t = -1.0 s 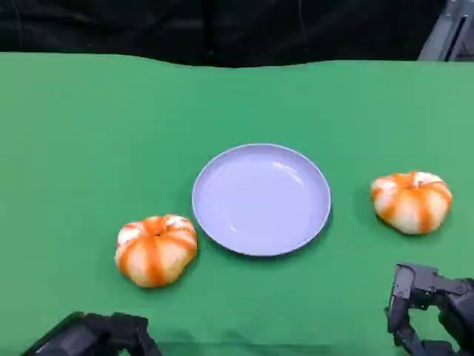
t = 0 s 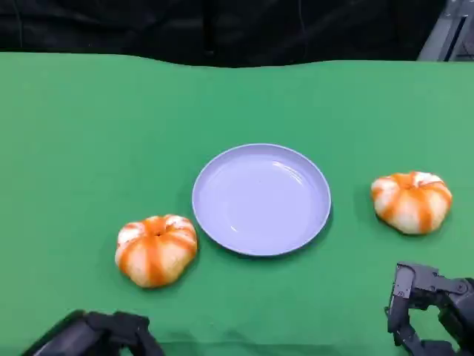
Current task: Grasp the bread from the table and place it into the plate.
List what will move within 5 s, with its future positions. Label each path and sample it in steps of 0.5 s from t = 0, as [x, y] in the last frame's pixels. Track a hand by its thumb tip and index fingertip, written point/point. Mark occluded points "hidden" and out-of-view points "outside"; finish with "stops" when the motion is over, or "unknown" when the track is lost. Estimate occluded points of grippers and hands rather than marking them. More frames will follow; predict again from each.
orange striped bread bun: [156, 250] [156, 250] [156, 250] [156, 250] [155, 238] [151, 207] [182, 165] [237, 160] [258, 174] [258, 167] [255, 182]
left robot hand: [153, 345]/[144, 350] [151, 311]/[149, 240] [144, 293]/[153, 204] [142, 288]/[157, 218] [146, 274]/[158, 218] [151, 244]/[151, 191] [187, 205]/[181, 152] [237, 195]/[239, 146] [246, 210]/[262, 162] [241, 214]/[263, 154] [241, 224]/[258, 167]
right robot hand: [390, 314]/[392, 331] [389, 313]/[390, 330] [385, 315]/[386, 333] [382, 317]/[383, 336] [381, 317]/[381, 337] [381, 319]/[381, 338] [382, 320]/[382, 340] [381, 321]/[382, 341] [378, 322]/[378, 343] [376, 323]/[376, 343] [376, 323]/[375, 342]

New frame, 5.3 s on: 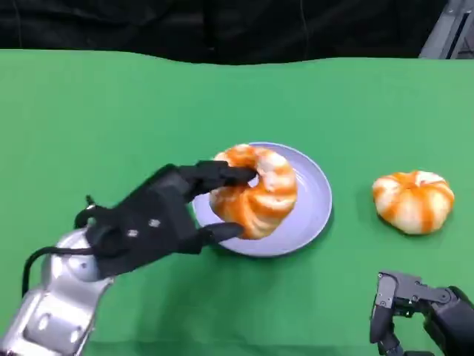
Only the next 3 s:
orange striped bread bun: [253, 191] [245, 176] [267, 172] stops
left robot hand: [241, 230]/[256, 174] [222, 217]/[249, 171] [215, 210]/[246, 146] [176, 249]/[188, 217] [136, 289]/[130, 287] [115, 306]/[103, 317] [108, 309]/[98, 319]

